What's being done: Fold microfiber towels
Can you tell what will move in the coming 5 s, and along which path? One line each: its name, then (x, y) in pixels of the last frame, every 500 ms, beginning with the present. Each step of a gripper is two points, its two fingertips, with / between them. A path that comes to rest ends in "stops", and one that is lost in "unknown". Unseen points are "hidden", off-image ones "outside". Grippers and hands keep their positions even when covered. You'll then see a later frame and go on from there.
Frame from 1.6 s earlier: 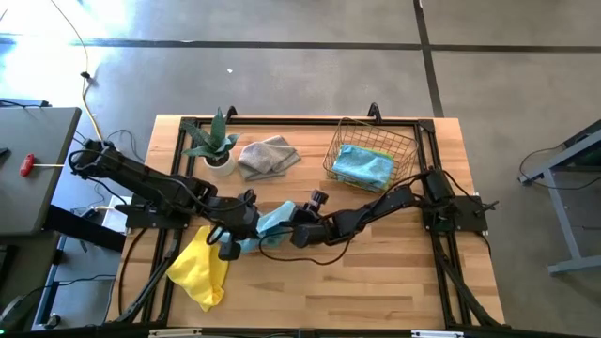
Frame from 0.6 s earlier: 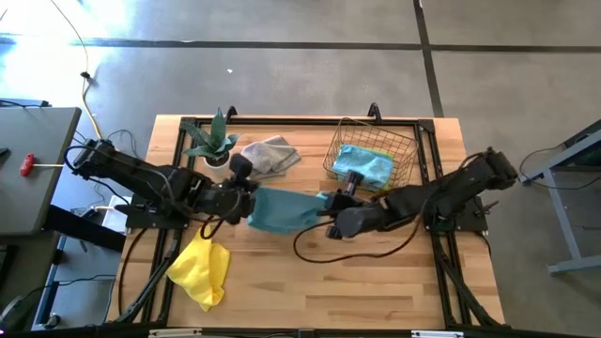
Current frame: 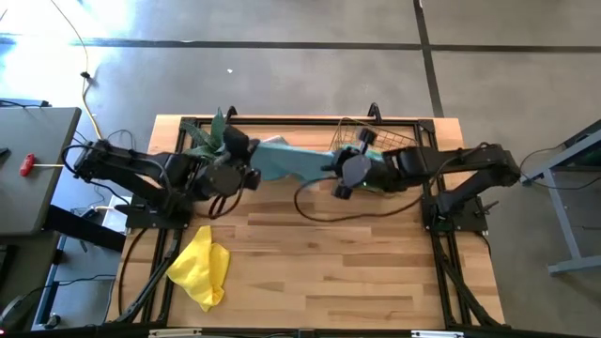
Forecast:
light blue microfiber towel: (291, 163) (285, 186) (279, 208) (285, 221) (291, 233) (293, 242) (293, 240) (293, 234) (292, 231) stops
robot's left gripper: (259, 140)/(259, 140) (264, 229)/(264, 229) (257, 158)/(257, 158) (258, 146)/(258, 147) (256, 263)/(256, 263) (244, 296)/(244, 296) (258, 248)/(258, 248) (264, 217)/(264, 217) (270, 205)/(270, 205) (271, 202)/(271, 202) (270, 174)/(266, 180)
robot's right gripper: (332, 155)/(332, 155) (332, 223)/(332, 223) (329, 169)/(329, 169) (328, 161)/(328, 161) (332, 253)/(332, 253) (328, 302)/(328, 302) (335, 264)/(335, 264) (331, 242)/(331, 242) (338, 226)/(338, 226) (337, 216)/(337, 216) (344, 219)/(347, 208)

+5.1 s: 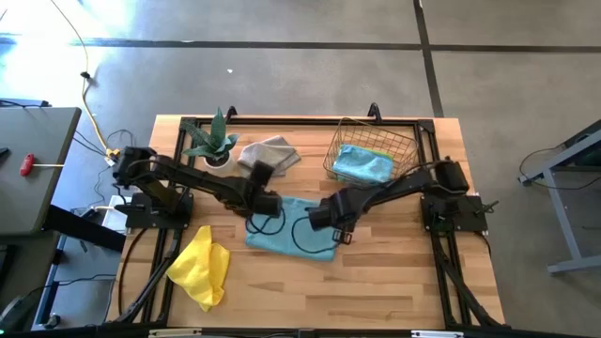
light blue microfiber towel: (293, 227) (293, 227) (294, 227) (296, 228) (298, 231) (300, 235) (338, 235) (345, 235) (339, 235) (334, 235) (333, 235)
robot's left gripper: (262, 179)/(259, 187) (256, 214)/(255, 220) (259, 221)/(258, 227) (266, 226)/(266, 232) (267, 231)/(266, 237) (270, 236)/(270, 242) (270, 240)/(269, 246) (268, 241)/(268, 247) (267, 244)/(266, 250) (265, 248)/(264, 254) (273, 237)/(272, 243)
robot's right gripper: (347, 220)/(350, 209) (343, 229)/(348, 219) (335, 231)/(342, 226) (334, 229)/(341, 226) (333, 230)/(338, 229) (338, 236)/(338, 236) (372, 229)/(372, 229) (366, 225)/(366, 225) (336, 228)/(336, 227) (325, 229)/(327, 227) (328, 242)/(334, 231)

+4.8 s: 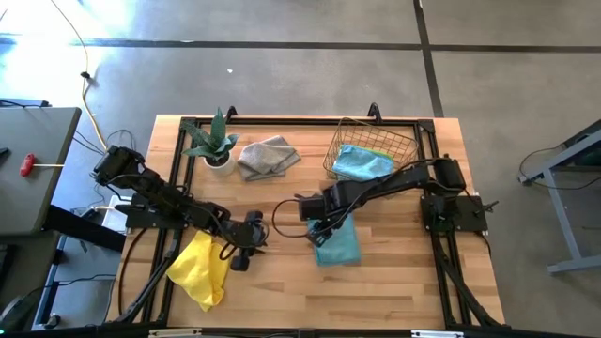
light blue microfiber towel: (333, 235) (333, 234) (333, 234) (332, 234) (332, 231) (331, 228) (328, 214) (319, 174) (323, 152) (330, 136) (334, 133)
robot's left gripper: (266, 247)/(265, 253) (284, 229)/(283, 236) (283, 233)/(282, 239) (282, 238)/(281, 244) (282, 237)/(281, 244) (281, 241)/(280, 247) (274, 258)/(273, 264) (271, 262)/(269, 268) (272, 256)/(271, 262) stops
robot's right gripper: (323, 235)/(330, 227) (327, 253)/(331, 241) (326, 269)/(328, 257) (327, 269)/(328, 257) (322, 259)/(325, 251) (326, 255)/(326, 255) (322, 209)/(322, 209) (320, 159)/(320, 159) (333, 133)/(333, 133) (338, 124)/(338, 124) (341, 120)/(341, 120)

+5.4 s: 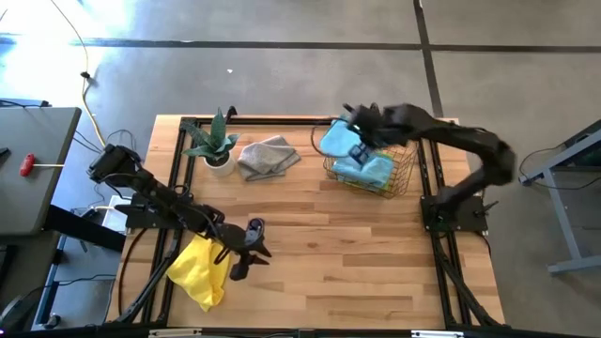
light blue microfiber towel: (342, 141) (354, 155) (360, 161) stops
gray microfiber towel: (268, 158) (268, 158) (268, 158) (268, 158) (268, 158) (276, 170) (288, 203) (291, 225) stops
robot's left gripper: (271, 258)/(269, 264) (277, 256)/(276, 262) (282, 246)/(281, 252) (288, 193)/(289, 199) (277, 163)/(280, 167) (275, 170)/(279, 174) (288, 222)/(289, 228) (293, 251)/(292, 257) (278, 268)/(276, 275) stops
robot's right gripper: (366, 137)/(366, 137) (378, 159)/(378, 159) (383, 158)/(388, 152) (366, 158)/(373, 149) (358, 172)/(364, 162) (356, 173)/(362, 163) (344, 190)/(348, 179) (322, 231)/(323, 219) (315, 247)/(316, 235) (313, 240)/(314, 230) (314, 239)/(314, 238)

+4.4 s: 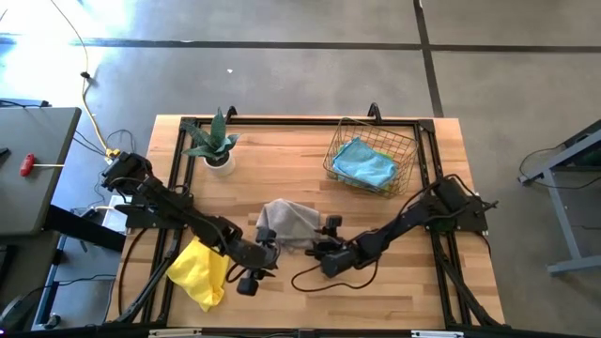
robot's left gripper: (277, 270)/(275, 276) (276, 269)/(274, 276) (285, 246)/(284, 252) (294, 241)/(293, 247) (298, 237)/(298, 243) (291, 228)/(292, 234) (287, 234)/(288, 240) (287, 233)/(288, 239) (285, 234)/(287, 240) (277, 224)/(279, 229) (264, 212)/(265, 214)
robot's right gripper: (314, 241)/(315, 230) (314, 237)/(314, 236) (310, 246)/(310, 246) (309, 244)/(309, 244) (308, 242)/(308, 242) (306, 237)/(306, 237) (306, 232)/(306, 232) (305, 229)/(305, 229) (305, 228)/(305, 228) (304, 229)/(304, 229) (305, 223)/(305, 223)

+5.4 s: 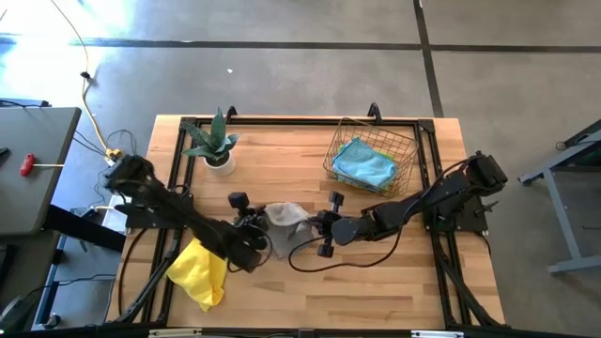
gray microfiber towel: (286, 230) (287, 231) (287, 231) (288, 232) (290, 232) (290, 232) (290, 232) (289, 232) (285, 225) (286, 199) (291, 211)
robot's left gripper: (266, 207)/(266, 207) (268, 207)/(268, 207) (271, 218)/(271, 219) (273, 213)/(273, 213) (275, 208)/(275, 208) (275, 206)/(275, 206) (275, 204)/(275, 204) (270, 209)/(270, 209) (262, 201)/(262, 201) (264, 162)/(264, 162) (262, 243)/(262, 243)
robot's right gripper: (307, 220)/(307, 220) (310, 221)/(310, 220) (310, 237)/(311, 228) (295, 246)/(297, 237) (287, 237)/(291, 228) (287, 237)/(291, 229) (296, 240)/(299, 232) (302, 238)/(302, 238) (311, 219)/(311, 219) (326, 169)/(326, 169) (329, 233)/(329, 233)

